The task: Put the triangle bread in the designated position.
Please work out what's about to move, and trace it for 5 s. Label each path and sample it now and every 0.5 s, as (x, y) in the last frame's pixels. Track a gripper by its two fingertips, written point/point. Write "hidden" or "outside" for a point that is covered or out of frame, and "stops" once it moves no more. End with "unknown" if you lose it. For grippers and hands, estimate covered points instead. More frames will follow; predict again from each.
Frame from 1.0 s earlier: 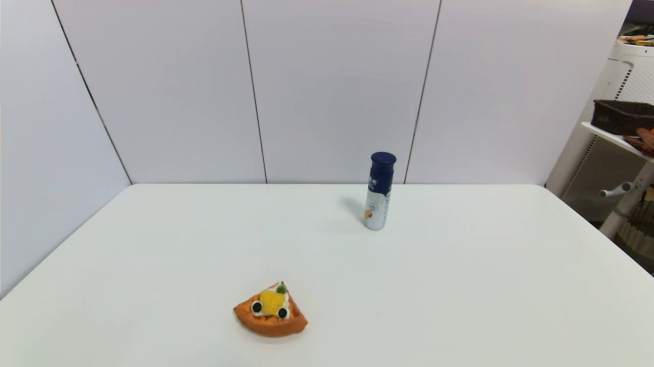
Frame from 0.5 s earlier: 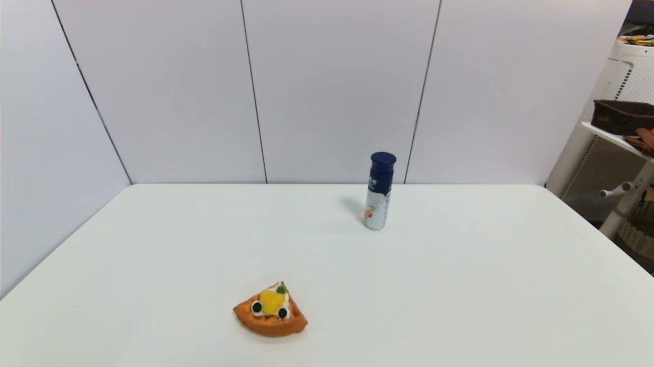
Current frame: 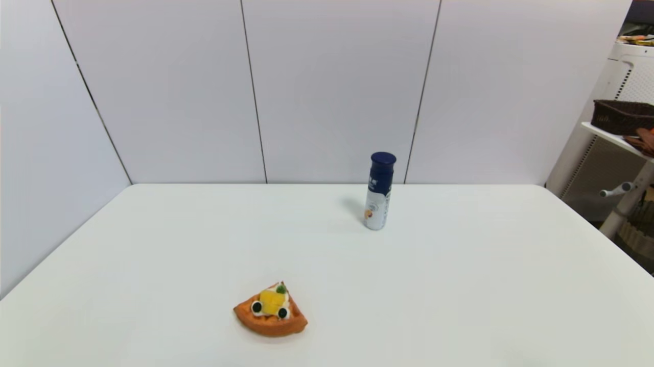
triangle waffle bread with fruit topping: (271, 311) (271, 311) (271, 311) (271, 311) (271, 311) (271, 307) (273, 288) (275, 270) (357, 243) (428, 223) (420, 203)
black robot gripper: outside (530, 366)/(522, 253) (362, 366)/(383, 280) (297, 341)/(322, 276) (274, 343)/(297, 283) (266, 344)/(289, 285) (272, 319)/(291, 273) (279, 294)/(293, 261) (359, 262)/(368, 238) (427, 240)/(432, 222) (418, 216)/(423, 202)

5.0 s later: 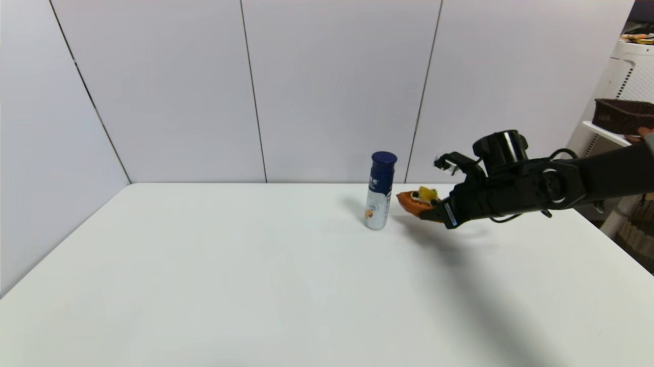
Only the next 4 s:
black robot gripper: (418, 216)/(423, 202) (416, 216)/(421, 202) (414, 215)/(420, 203) (440, 209)/(443, 202) (528, 230)/(528, 226) outside outside outside outside

